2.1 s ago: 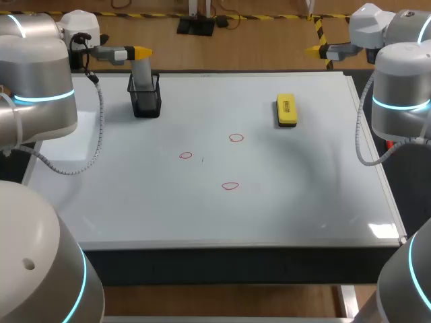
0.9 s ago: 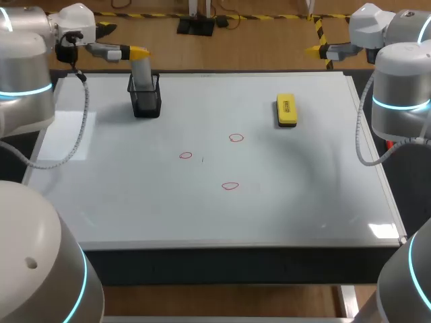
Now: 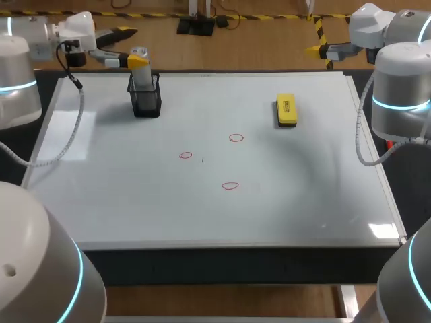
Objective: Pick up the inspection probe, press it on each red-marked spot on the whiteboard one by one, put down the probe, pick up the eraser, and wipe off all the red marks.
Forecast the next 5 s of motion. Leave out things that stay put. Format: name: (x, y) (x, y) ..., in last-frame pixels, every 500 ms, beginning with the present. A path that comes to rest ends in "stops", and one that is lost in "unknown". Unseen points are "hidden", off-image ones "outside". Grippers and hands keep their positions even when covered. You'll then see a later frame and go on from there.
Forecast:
gray cylindrical inspection probe: (143, 79) (143, 79) (143, 79) (143, 79) (143, 79) (142, 78) (141, 72) (138, 60) (135, 49) (131, 38) (111, 38)
robot's left gripper: (141, 44) (146, 50) (151, 55) (150, 59) (150, 60) (150, 60) (148, 54) (145, 42) (142, 30) (137, 17) (116, 18)

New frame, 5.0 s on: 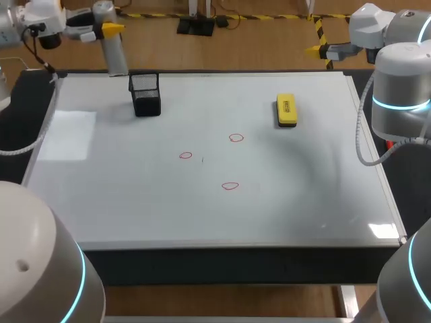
gray cylindrical inspection probe: (111, 38) (94, 56) (94, 66) stops
robot's left gripper: (116, 18) (98, 35) (99, 45) stops
robot's right gripper: (326, 36) (326, 36) (326, 36) (326, 36) (317, 47) (310, 65) (297, 79) (297, 78) (296, 78) (298, 90) (291, 97)

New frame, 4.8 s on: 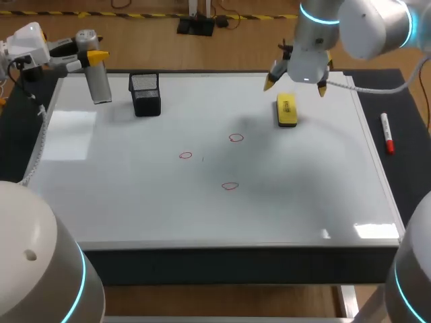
gray cylindrical inspection probe: (94, 67) (94, 67) (94, 67) (94, 67) (94, 67) (94, 67) (94, 67) (94, 67) (101, 68) (121, 77) (145, 95)
yellow whiteboard eraser: (287, 110) (287, 110) (287, 110) (288, 110) (291, 106) (311, 110) (331, 114) (337, 115) stops
robot's left gripper: (99, 45) (99, 45) (99, 45) (99, 45) (99, 45) (99, 45) (99, 45) (99, 45) (100, 45) (131, 56) (162, 77)
robot's right gripper: (294, 94) (287, 104) (288, 108) (288, 109) (292, 105) (318, 106) (336, 114) (339, 114) stops

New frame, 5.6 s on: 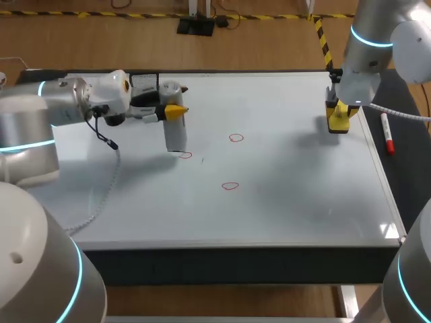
gray cylindrical inspection probe: (173, 116) (179, 121) (183, 124) (182, 126) (181, 127) (178, 120) (164, 111) (135, 102) (115, 103) (109, 106) (108, 106)
yellow whiteboard eraser: (338, 116) (338, 116) (338, 116) (338, 116) (338, 116) (338, 116) (338, 116) (338, 116) (338, 116) (338, 116) (323, 121)
robot's left gripper: (181, 97) (188, 103) (192, 107) (191, 110) (189, 111) (190, 110) (174, 92) (140, 81) (119, 84) (112, 87) (112, 87)
robot's right gripper: (340, 115) (340, 115) (340, 115) (340, 115) (340, 115) (340, 115) (340, 115) (340, 115) (340, 115) (340, 115) (327, 118)

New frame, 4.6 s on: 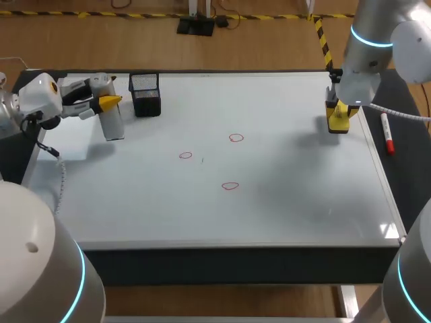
yellow whiteboard eraser: (338, 116) (315, 124) (277, 138) (243, 146) (211, 151) (185, 151) (173, 155) (178, 155) (186, 155) (195, 154) (205, 151)
robot's right gripper: (340, 115) (319, 122) (279, 137) (243, 144) (212, 148) (185, 149) (172, 153) (173, 155) (184, 154) (197, 153) (206, 149)

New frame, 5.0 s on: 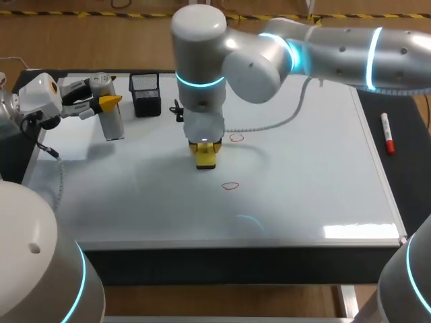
gray cylindrical inspection probe: (108, 106) (108, 106) (108, 106) (108, 106) (117, 106) (133, 105) (148, 105) (177, 104) (210, 102) (229, 104) (233, 107)
yellow whiteboard eraser: (205, 151) (230, 135) (274, 127) (305, 125) (318, 125) stops
robot's left gripper: (112, 87) (112, 87) (112, 87) (112, 87) (112, 87) (113, 87) (145, 84) (186, 85) (220, 83) (238, 86) (244, 90)
robot's right gripper: (206, 149) (232, 134) (276, 125) (312, 123) (321, 124) stops

